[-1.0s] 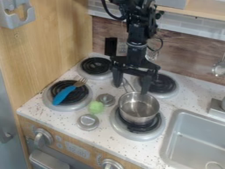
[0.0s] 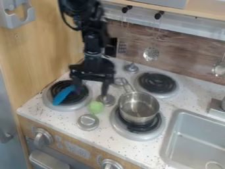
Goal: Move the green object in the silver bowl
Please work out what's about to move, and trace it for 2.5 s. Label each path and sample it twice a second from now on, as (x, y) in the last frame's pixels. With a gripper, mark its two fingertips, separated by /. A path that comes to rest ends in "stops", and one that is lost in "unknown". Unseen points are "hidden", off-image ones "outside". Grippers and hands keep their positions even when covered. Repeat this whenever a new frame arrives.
green ball: (96, 107) (96, 107) (93, 106) (92, 106) (112, 103) (136, 99)
black robot gripper: (77, 95)/(103, 98) (76, 104)/(101, 106) (80, 109)/(101, 110) (82, 111)/(101, 113) (102, 108)/(121, 110) (126, 104)/(147, 106)

